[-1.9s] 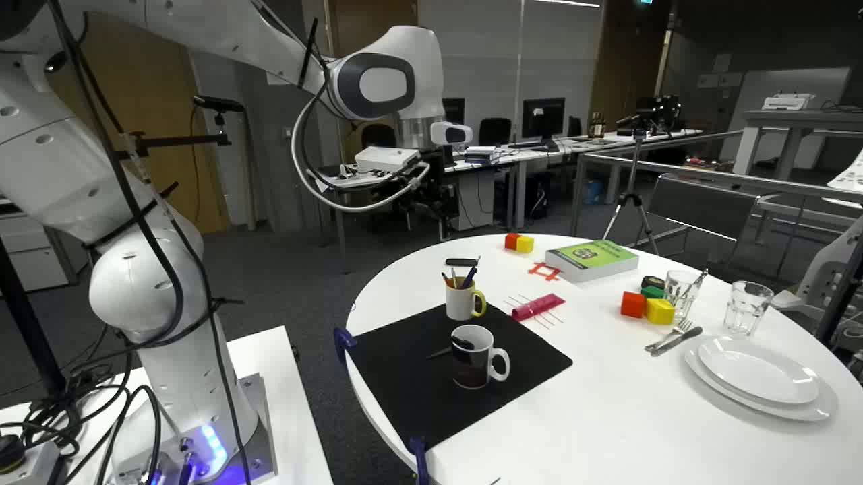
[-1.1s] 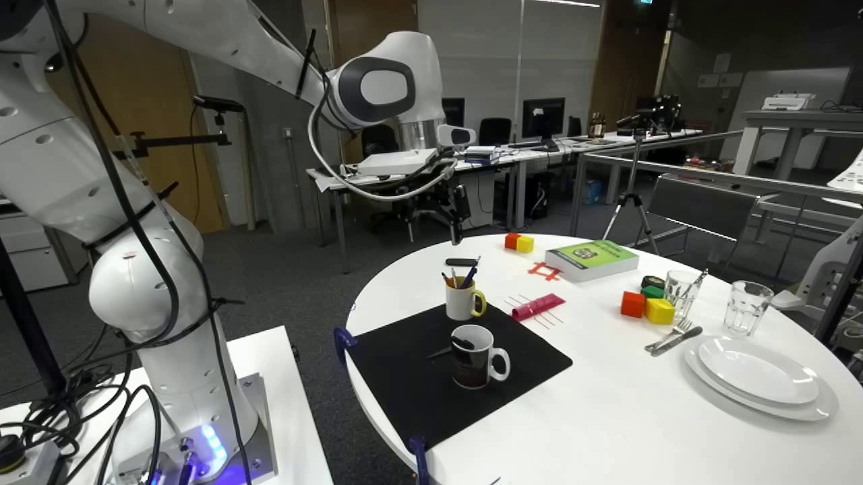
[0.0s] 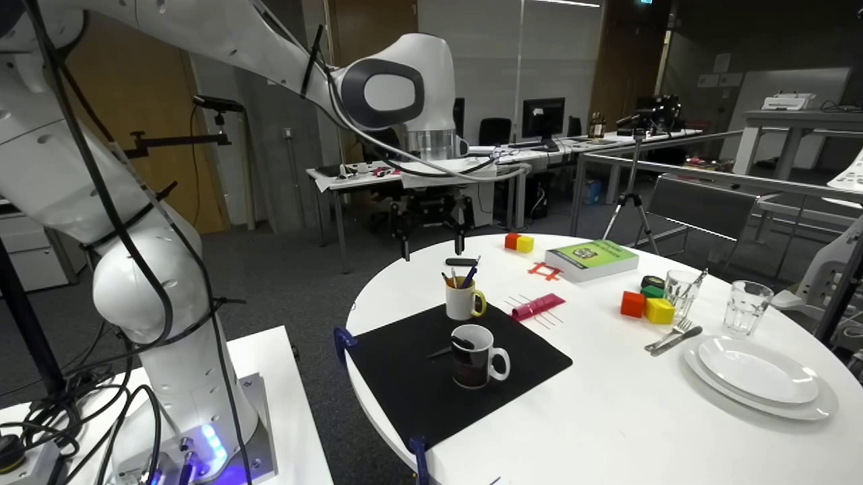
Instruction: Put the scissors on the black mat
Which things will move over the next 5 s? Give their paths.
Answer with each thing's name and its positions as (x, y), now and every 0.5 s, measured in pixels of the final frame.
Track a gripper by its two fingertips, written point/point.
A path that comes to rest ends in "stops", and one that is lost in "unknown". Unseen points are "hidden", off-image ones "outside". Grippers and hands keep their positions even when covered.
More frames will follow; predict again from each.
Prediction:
gripper: (458, 255)/(411, 261) (448, 253)/(403, 259) (447, 254)/(402, 259) (442, 257)/(401, 264) (445, 258)/(411, 271) (453, 263)/(421, 281) (449, 278)/(418, 298) (445, 282)/(414, 302) (461, 272)/(435, 299) stops

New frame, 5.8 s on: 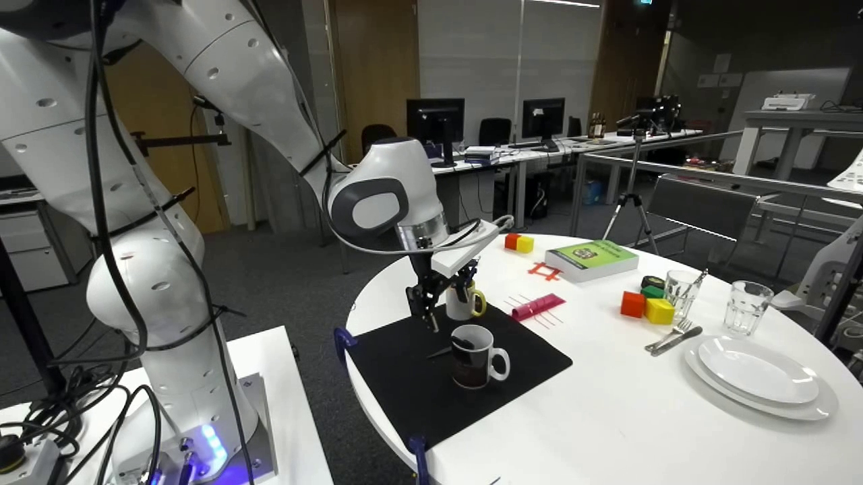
gripper: (464, 302)/(437, 329) (469, 319)/(447, 348) (476, 319)/(455, 347) (476, 319)/(455, 347) (476, 318)/(455, 347) (475, 319)/(454, 348) (477, 322)/(457, 350) (476, 331)/(462, 352) (474, 340)/(470, 345) (478, 335)/(476, 339) (478, 331)/(477, 334)

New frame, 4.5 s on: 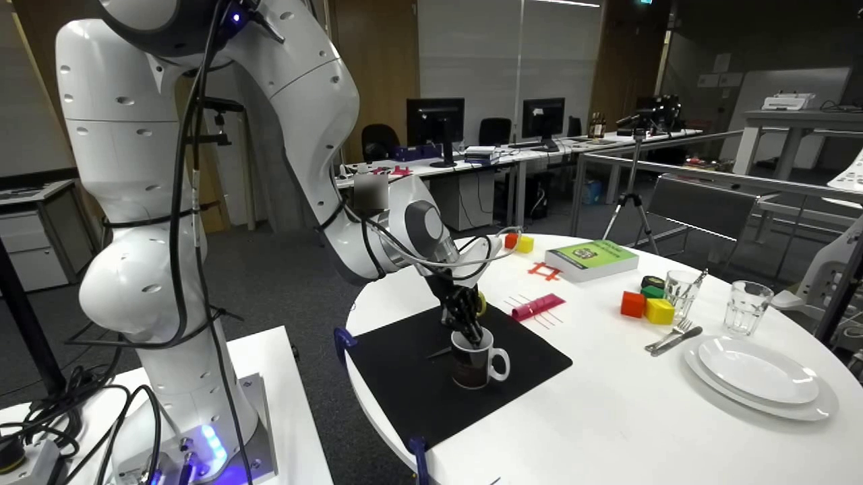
black-handled scissors: (476, 349) (478, 345) (483, 327) (483, 308) (473, 286) (464, 278) (463, 289) (460, 295) (454, 295) (449, 295) (447, 295)
gripper: (478, 335)/(476, 338) (479, 330)/(477, 333) (484, 312)/(483, 315) (485, 290)/(484, 293) (476, 266)/(474, 268) (463, 257)/(461, 259) (462, 264)/(460, 266) (458, 282)/(456, 285) (451, 282)/(449, 285) (442, 279)/(440, 282) (439, 284)/(437, 286)

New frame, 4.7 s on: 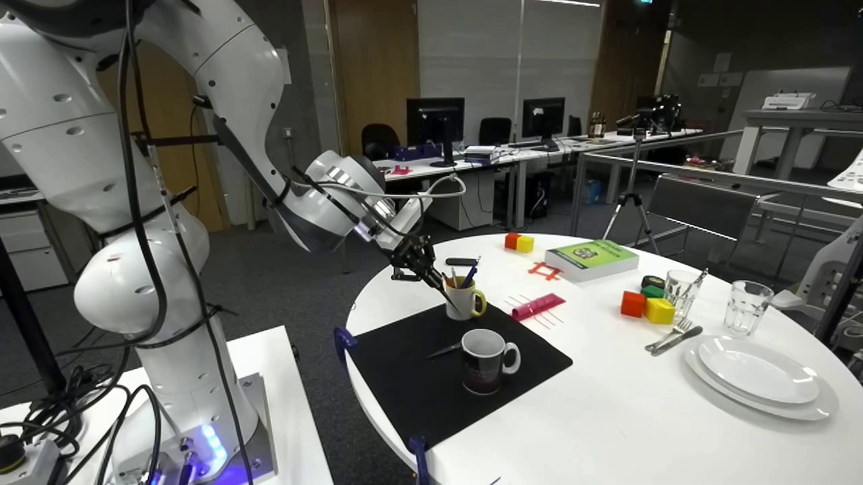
black-handled scissors: (446, 295) (449, 294) (451, 294) (451, 302) (450, 310) (451, 306) (450, 303) (451, 306) (450, 315) stops
gripper: (439, 282)/(437, 285) (441, 283)/(439, 286) (442, 280)/(440, 283) (439, 293)/(437, 297) (440, 297)/(438, 300) (440, 296)/(438, 300) (438, 293)/(436, 296) (438, 296)/(437, 300) (435, 304)/(434, 308) (440, 303)/(439, 306) (441, 309)/(440, 312)

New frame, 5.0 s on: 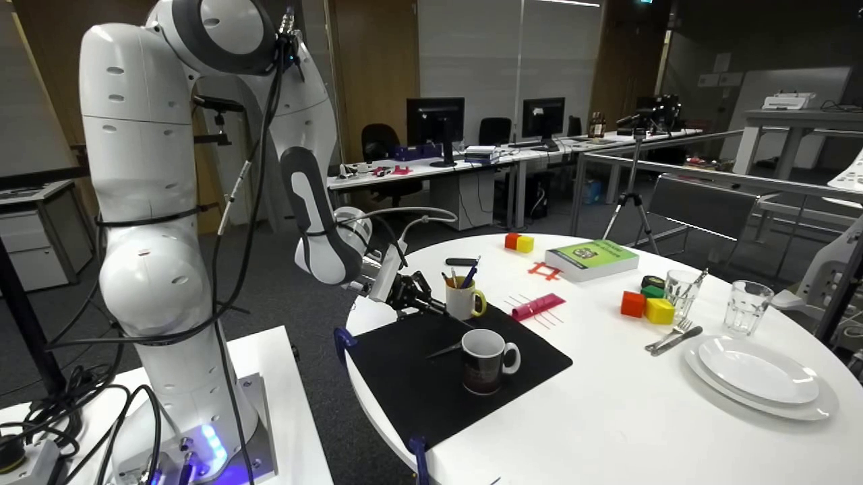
gripper: (441, 309)/(440, 312) (445, 309)/(444, 312) (446, 309)/(445, 313) (444, 312)/(444, 315) (444, 307)/(441, 324) (442, 299)/(434, 331) (440, 298)/(429, 330) (444, 293)/(429, 323) (451, 288)/(431, 316) (458, 282)/(435, 309) (467, 276)/(442, 302)

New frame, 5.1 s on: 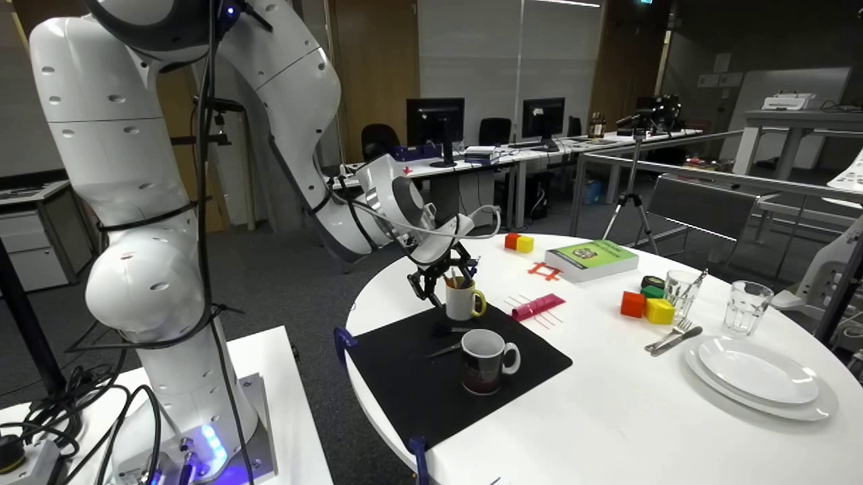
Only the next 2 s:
gripper: (467, 279)/(441, 304) (464, 288)/(435, 311) (462, 270)/(432, 291) stops

